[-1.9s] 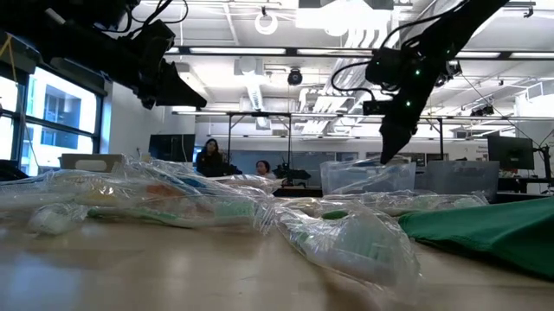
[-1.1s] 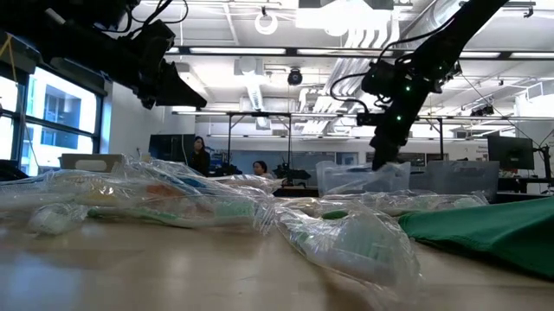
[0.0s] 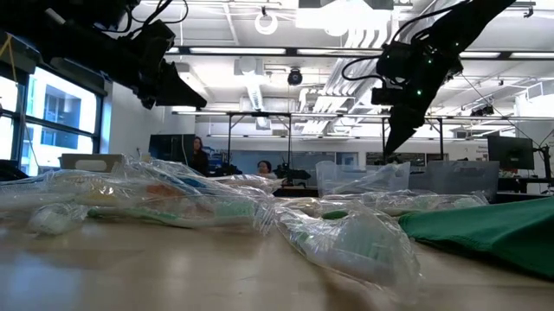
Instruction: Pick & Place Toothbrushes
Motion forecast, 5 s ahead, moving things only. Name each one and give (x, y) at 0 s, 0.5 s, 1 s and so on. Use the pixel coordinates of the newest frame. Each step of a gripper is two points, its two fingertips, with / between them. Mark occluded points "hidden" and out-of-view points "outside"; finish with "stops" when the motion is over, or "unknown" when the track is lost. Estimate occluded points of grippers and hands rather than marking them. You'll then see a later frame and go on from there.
robot's left gripper: (206, 103)/(206, 103) (206, 103)/(206, 103) (206, 103)/(206, 103) (206, 104)/(206, 104) (205, 106)/(205, 106) (205, 106)/(205, 106) (205, 105)/(205, 105) (201, 114)/(201, 114) (197, 109)/(197, 109) (198, 104)/(198, 104) (207, 93)/(207, 93)
robot's right gripper: (386, 155)/(386, 155) (388, 156)/(388, 156) (384, 172)/(384, 172) (372, 164)/(372, 164) (357, 130)/(357, 130) (355, 106)/(355, 106) (351, 97)/(351, 97) (351, 99)/(351, 99) (347, 96)/(347, 96) stops

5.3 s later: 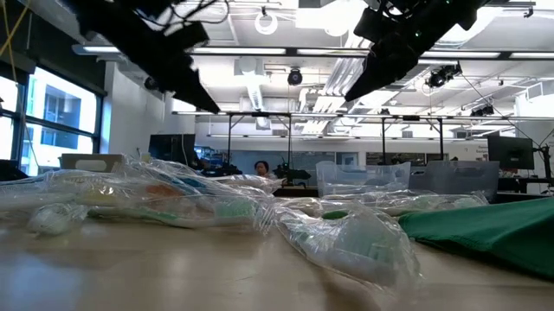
wrapped grey-blue toothbrush: (234, 185) (234, 185) (234, 185) (234, 185) (234, 185) (234, 185) (236, 187) (241, 187) (257, 164) (288, 116) (309, 69)
robot's left gripper: (220, 112)/(220, 112) (237, 148)/(234, 153) (239, 156)/(236, 161) (221, 171)/(213, 175) (223, 181)/(215, 184) (224, 193)/(217, 197) (221, 200)/(216, 203) (219, 201)/(218, 202) (231, 174)/(230, 174) (279, 119)/(279, 119) (300, 78)/(300, 78)
robot's right gripper: (346, 100)/(346, 100) (349, 102)/(349, 103) (352, 106)/(352, 106) (352, 106)/(352, 106) (352, 106)/(352, 106) (352, 106)/(352, 106) (352, 106)/(352, 106) (352, 106)/(352, 106) (353, 106)/(353, 106) (355, 103)/(355, 103) (358, 79)/(358, 79)

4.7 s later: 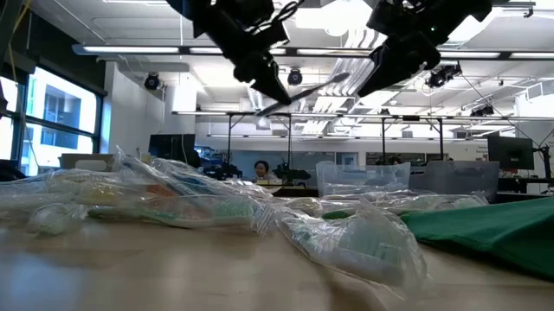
wrapped grey-blue toothbrush: (303, 94) (313, 52) (318, 41) (319, 39) (319, 39) (319, 41) (322, 43) (333, 58) (328, 78) (333, 107) (342, 137)
robot's left gripper: (288, 102)/(288, 102) (307, 62)/(307, 62) (311, 52)/(311, 51) (315, 45)/(315, 45) (314, 47)/(314, 46) (313, 55)/(313, 54) (312, 60)/(312, 56) (300, 67)/(301, 65) (289, 50)/(288, 46) (285, 60)/(285, 60) (285, 60)/(285, 59)
robot's right gripper: (360, 96)/(359, 96) (347, 63)/(347, 63) (330, 24)/(334, 27) (326, 21)/(329, 28) (325, 20)/(325, 21) (325, 22)/(325, 22) (326, 26)/(326, 26) (336, 46)/(336, 46) (331, 65)/(331, 65) (338, 97)/(339, 97) (342, 139)/(343, 139)

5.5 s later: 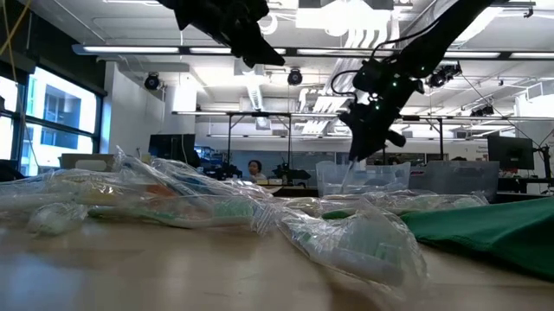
wrapped grey-blue toothbrush: (351, 168) (356, 186) stops
robot's left gripper: (283, 63)/(282, 62) (282, 63)/(282, 63) (282, 63)/(282, 63) (278, 72)/(278, 72) (238, 87)/(238, 87) (200, 74)/(200, 74) (193, 68)/(193, 68) (188, 79)/(188, 79) (172, 92)/(172, 92) (171, 98)/(173, 97) (140, 140)/(154, 135)
robot's right gripper: (352, 159)/(357, 160) (368, 143)/(374, 143) (354, 101)/(357, 101) (358, 80)/(359, 80) (361, 82)/(361, 83) (360, 81)/(360, 81) (357, 79)/(358, 79) (356, 78)/(356, 78) (357, 79)/(357, 79) (364, 86)/(364, 86) (364, 86)/(364, 86)

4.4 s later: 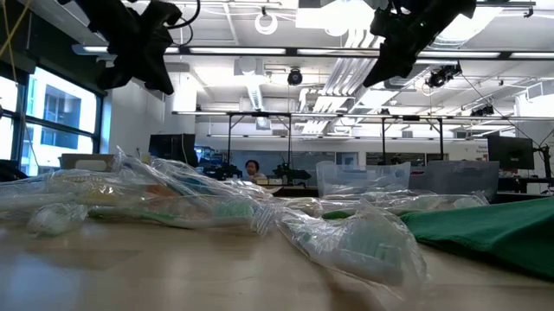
robot's left gripper: (172, 94)/(172, 94) (150, 133)/(162, 126) (133, 159)/(149, 157) (138, 177)/(154, 177) (139, 181)/(155, 180) (151, 159)/(165, 158) (129, 166)/(146, 167) (138, 169)/(155, 169) (138, 168)/(155, 169) (138, 188)/(154, 189) (135, 192)/(152, 195)

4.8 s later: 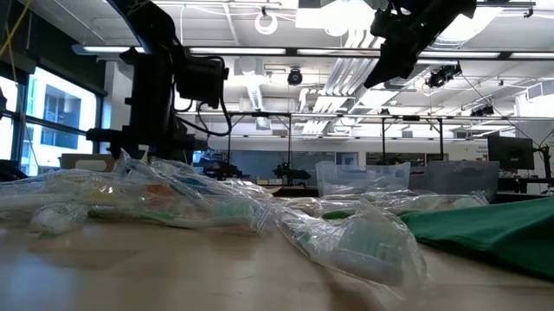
wrapped orange-white toothbrush: (145, 186) (146, 184) (147, 183) (200, 135) (247, 80) (288, 26) (296, 13) (298, 9) (297, 13) (296, 16) (297, 24)
wrapped green toothbrush: (171, 213) (149, 212) (126, 211) stops
wrapped blue toothbrush: (199, 190) (203, 192) (208, 194) (227, 195) stops
robot's left gripper: (135, 192)/(151, 195) (142, 193)/(154, 194) (165, 184)/(167, 184) (231, 126)/(233, 125) (268, 69)/(269, 68) outside outside outside outside outside outside
robot's right gripper: (365, 87)/(365, 87) (365, 87)/(365, 87) (365, 87)/(365, 87) (365, 87)/(365, 87) (365, 87)/(365, 87) (345, 60)/(345, 61) (325, 11)/(324, 13) (292, 17)/(292, 28) (287, 24)/(287, 28) (287, 30)/(287, 31) (288, 42)/(288, 43)

